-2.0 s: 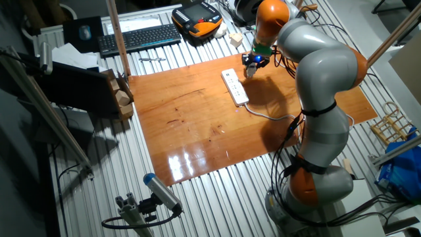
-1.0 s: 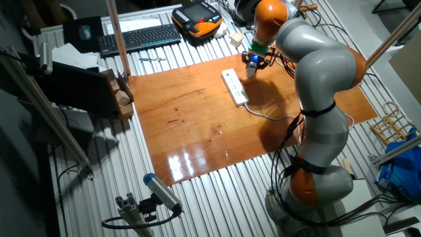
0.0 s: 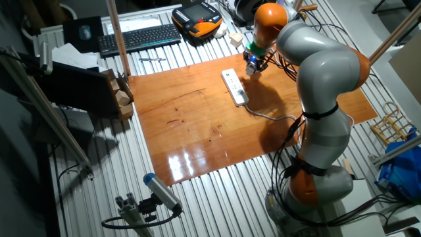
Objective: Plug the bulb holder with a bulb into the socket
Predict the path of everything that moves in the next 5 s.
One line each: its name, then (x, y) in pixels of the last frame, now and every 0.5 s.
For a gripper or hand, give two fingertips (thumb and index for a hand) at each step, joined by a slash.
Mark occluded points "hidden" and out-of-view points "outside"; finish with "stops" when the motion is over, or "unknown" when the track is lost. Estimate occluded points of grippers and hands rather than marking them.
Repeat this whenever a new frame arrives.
white bulb holder with bulb: (254, 65) (255, 65) (256, 66) (256, 66) (257, 67) (257, 67) (257, 68) (258, 69) (259, 70) stops

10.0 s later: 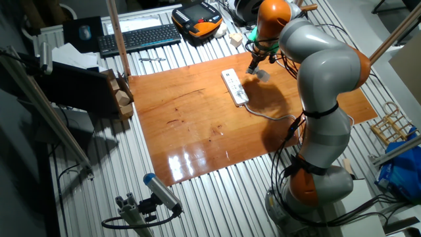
white bulb holder with bulb: (259, 74) (260, 72) (261, 70) (264, 67) (267, 64) stops
white power strip: (235, 88) (235, 88) (235, 87) (234, 82) (233, 77) (229, 84) (227, 86) (226, 83) (236, 85) stops
human hand: outside outside outside outside (225, 71)/(228, 82) (225, 76)/(227, 88) (237, 66)/(244, 76) (225, 60)/(229, 68) (223, 63)/(230, 71) (219, 61)/(225, 71) (215, 59)/(219, 71)
gripper: (253, 68)/(250, 73) (254, 67)/(250, 72) (255, 64)/(252, 69) (256, 64)/(254, 70) (260, 60)/(259, 66) stops

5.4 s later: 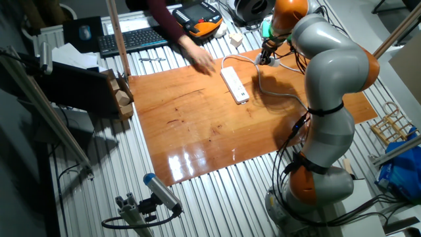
white power strip: (235, 85) (228, 86) (221, 88) (218, 88) (218, 88) (218, 88) (221, 88) (225, 88) (240, 84) stops
human hand: (211, 58)/(215, 70) (203, 44)/(207, 57) (195, 31)/(198, 44) outside outside outside outside (223, 76)/(218, 86) (214, 55)/(220, 63) outside outside
gripper: (260, 58)/(260, 65) (257, 62)/(257, 69) (258, 61)/(258, 68) (257, 62)/(257, 69) (254, 64)/(255, 71) (254, 64)/(256, 71) (256, 63)/(257, 70) stops

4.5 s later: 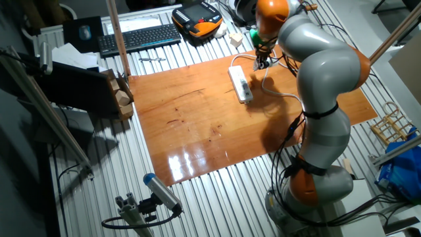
white bulb holder with bulb: (265, 63) (265, 63) (263, 65) (261, 66) (260, 68) stops
gripper: (258, 62)/(260, 69) (258, 61)/(260, 67) (255, 63)/(257, 70) (254, 65)/(256, 72) (252, 67)/(254, 74) (250, 68)/(252, 75) stops

